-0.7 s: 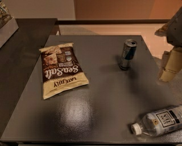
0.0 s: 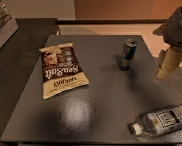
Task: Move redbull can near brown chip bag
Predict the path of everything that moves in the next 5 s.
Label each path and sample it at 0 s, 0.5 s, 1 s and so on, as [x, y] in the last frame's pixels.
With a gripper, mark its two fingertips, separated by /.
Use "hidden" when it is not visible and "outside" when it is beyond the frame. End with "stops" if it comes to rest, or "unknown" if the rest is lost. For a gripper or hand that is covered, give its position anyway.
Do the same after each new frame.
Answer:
Red Bull can: [128, 55] [128, 55] [128, 55] [128, 55] [128, 55] [128, 55] [126, 53] [121, 50] [110, 48] [98, 48] [91, 50]
robot gripper: [157, 80]/[153, 32] [149, 73]/[150, 31] [142, 66]/[146, 29] [135, 60]/[141, 29] [129, 60]/[135, 34] [125, 58]/[129, 41] [122, 54]/[124, 44] [117, 50]/[119, 41] [105, 48]/[108, 39] [94, 47]/[96, 38] [87, 49]/[89, 40]

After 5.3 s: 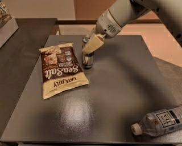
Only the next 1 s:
Red Bull can: [88, 52] [86, 55] [85, 56]
robot gripper: [84, 51]/[86, 42] [81, 54]/[83, 45] [81, 56]/[83, 46]

